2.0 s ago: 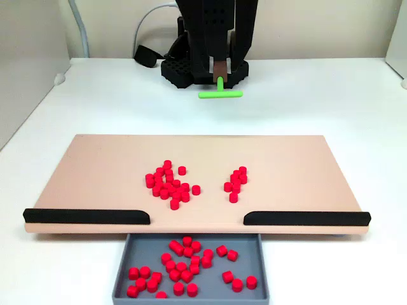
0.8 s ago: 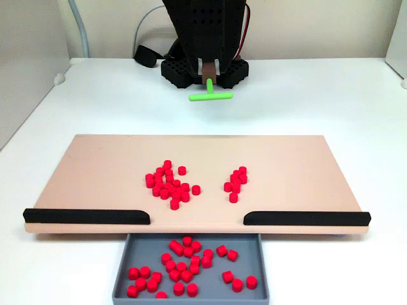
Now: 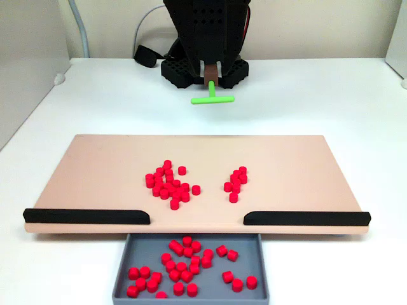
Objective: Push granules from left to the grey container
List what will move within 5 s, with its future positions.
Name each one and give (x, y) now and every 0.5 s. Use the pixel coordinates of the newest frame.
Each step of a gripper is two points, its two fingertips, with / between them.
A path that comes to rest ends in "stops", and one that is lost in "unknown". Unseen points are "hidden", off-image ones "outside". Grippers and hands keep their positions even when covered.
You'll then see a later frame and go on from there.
green T-shaped pusher with brown handle: (212, 86) (211, 86) (214, 86) (239, 89) (263, 92) (294, 115) (297, 137) (300, 159) (297, 171) (297, 180) (291, 182)
gripper: (203, 73)/(210, 73) (203, 73)/(210, 73) (205, 73)/(212, 73) (228, 66)/(236, 67) (267, 71)/(274, 74) (314, 98)/(318, 102) (334, 126)/(338, 130) (327, 148)/(330, 153) (322, 161)/(325, 166) (323, 170)/(325, 175) (316, 172)/(318, 178)

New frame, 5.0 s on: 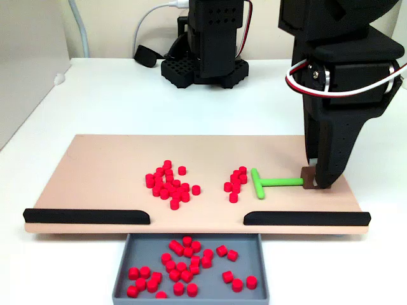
green T-shaped pusher with brown handle: (291, 182) (284, 183) (274, 186) (264, 189) (257, 191) (254, 193) (247, 194) (238, 198) (228, 203) (228, 207) (210, 185)
red granule: (237, 174) (237, 174) (233, 174) (229, 174) stops
red granule: (234, 179) (233, 179) (227, 178) (221, 177) stops
red granule: (244, 179) (242, 179) (231, 181) (221, 182) (214, 182) stops
red granule: (236, 183) (236, 183) (228, 185) (221, 186) (214, 187) (211, 188) (205, 187) stops
red granule: (228, 187) (228, 187) (221, 188) (215, 190) (209, 192) (207, 193) (205, 193) (194, 195) stops
red granule: (236, 189) (236, 189) (230, 190) (223, 192) (217, 194) (215, 196) (209, 198) (198, 201) (186, 207) stops
red granule: (233, 198) (233, 198) (229, 198) (225, 199) (221, 200) (218, 201) (212, 203) (202, 207) (191, 212) (185, 218) (177, 251)
gripper: (316, 172)/(318, 178) (308, 174)/(311, 179) (298, 176)/(301, 181) (289, 177)/(292, 183) (281, 180)/(284, 184) (276, 179)/(281, 185) (267, 182)/(271, 187) (255, 185)/(260, 189) (243, 187)/(249, 192) (235, 189)/(241, 192) (221, 175)/(229, 178)

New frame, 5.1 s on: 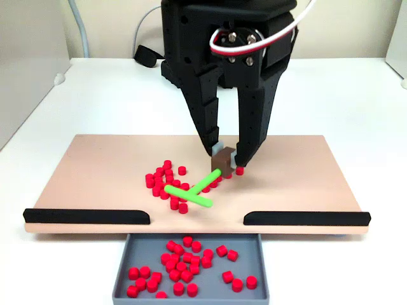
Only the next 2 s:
green T-shaped pusher with brown handle: (207, 180) (212, 102) (215, 68) stops
gripper: (221, 163)/(228, 166) (217, 83)/(224, 84) (204, 54)/(213, 54) (203, 50)/(211, 50) (205, 57)/(213, 57)

